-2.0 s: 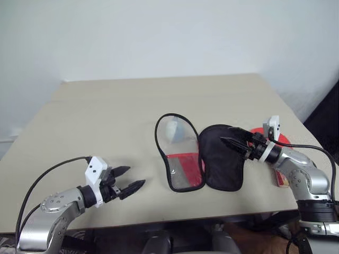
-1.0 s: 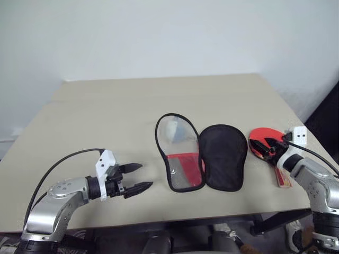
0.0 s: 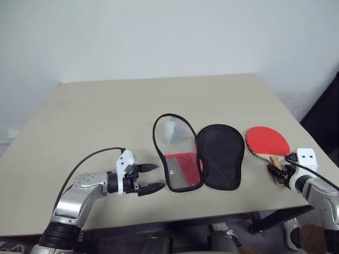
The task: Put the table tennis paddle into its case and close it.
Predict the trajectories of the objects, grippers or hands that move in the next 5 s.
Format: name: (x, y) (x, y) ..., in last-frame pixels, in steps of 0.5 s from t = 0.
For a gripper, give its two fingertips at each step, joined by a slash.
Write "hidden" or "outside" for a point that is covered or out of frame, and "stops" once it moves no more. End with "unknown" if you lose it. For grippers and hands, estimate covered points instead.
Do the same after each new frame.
red table tennis paddle: (269, 148) (270, 140) (236, 131) (219, 144) (219, 146) (220, 148) stops
right gripper: (268, 166)/(281, 165) (269, 158)/(278, 159) (239, 152)/(247, 151) (222, 163)/(231, 162) (223, 163)/(231, 162) (224, 163)/(232, 162) (221, 160)/(237, 163) (234, 172)/(251, 173) (220, 186)/(236, 182) (220, 186)/(235, 180) (212, 186)/(226, 178)

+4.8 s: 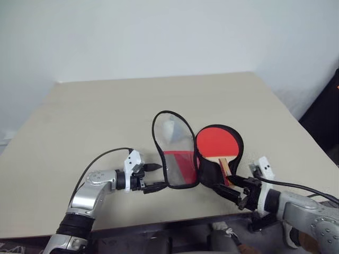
red table tennis paddle: (218, 149) (218, 149) (218, 149) (217, 150) (217, 150) (218, 150) (218, 150) (218, 150) (213, 153) (205, 159) (199, 165)
red and black paddle case with clear lid: (198, 152) (198, 152) (198, 152) (198, 152) (203, 152) (213, 151) (216, 153) (218, 155) (213, 160) (205, 166) (199, 174)
left gripper: (169, 184)/(162, 166) (170, 184)/(162, 166) (170, 184)/(162, 167) (169, 184)/(162, 167) (179, 174)/(171, 155) (197, 167)/(193, 149) (205, 169)/(202, 157) (213, 170)/(210, 166) (209, 176)/(206, 174) (195, 184)/(192, 183) (184, 191)/(181, 189)
right gripper: (211, 185)/(226, 177) (214, 187)/(228, 179) (220, 183)/(234, 176) (217, 188)/(231, 181) (238, 163)/(254, 161) (260, 134)/(277, 137) (257, 134)/(275, 138) (255, 134)/(274, 139) (256, 136)/(275, 142) (257, 139)/(276, 145) (256, 141)/(275, 146)

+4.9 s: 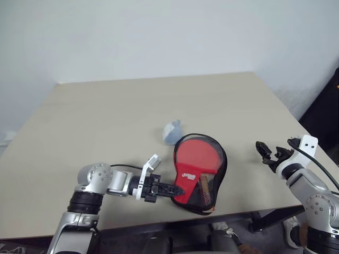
red table tennis paddle: (199, 164) (197, 169) (195, 175) (194, 178) (194, 178) (194, 178) (194, 178) (194, 179) (195, 179) stops
red and black paddle case with clear lid: (199, 173) (197, 179) (194, 184) (193, 187) (193, 187) (193, 187) (193, 188) (193, 188) (194, 189) stops
blue and white plush zipper charm: (172, 133) (172, 135) (172, 138) (172, 140) (172, 140) (172, 140) (187, 136) (201, 132) (223, 136) (243, 153) (232, 180)
left gripper: (185, 192)/(182, 190) (179, 187)/(176, 182) (173, 183)/(170, 174) (180, 181)/(175, 168) (187, 182)/(183, 166) (194, 183)/(189, 164) (195, 182)/(190, 163) (196, 181)/(190, 162) (198, 180)/(191, 162) (200, 181)/(193, 163) (197, 183)/(191, 165)
right gripper: (257, 141)/(276, 147) (254, 138)/(274, 142) (252, 136)/(271, 138) (241, 130)/(260, 130) (203, 131)/(219, 128) (169, 135)/(183, 130) (184, 134)/(193, 130) (199, 134)/(204, 130) (222, 140)/(223, 137) (244, 158)/(245, 155) (233, 186)/(235, 182)

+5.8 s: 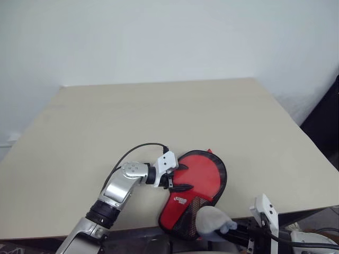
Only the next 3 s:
blue and white plush zipper charm: (213, 223) (208, 232) (206, 223) (210, 205) (213, 188) (213, 183) (213, 182)
left gripper: (194, 187)/(189, 168) (184, 189)/(179, 170) (184, 188)/(179, 169) (188, 184)/(181, 167) (191, 180)/(184, 165) (193, 177)/(184, 163) (185, 171)/(178, 158)
right gripper: (216, 232)/(220, 225) (212, 241)/(217, 234) (209, 230)/(214, 224) (210, 211)/(217, 206) (212, 191)/(219, 187) (215, 173)/(226, 168) (229, 151)/(242, 145)

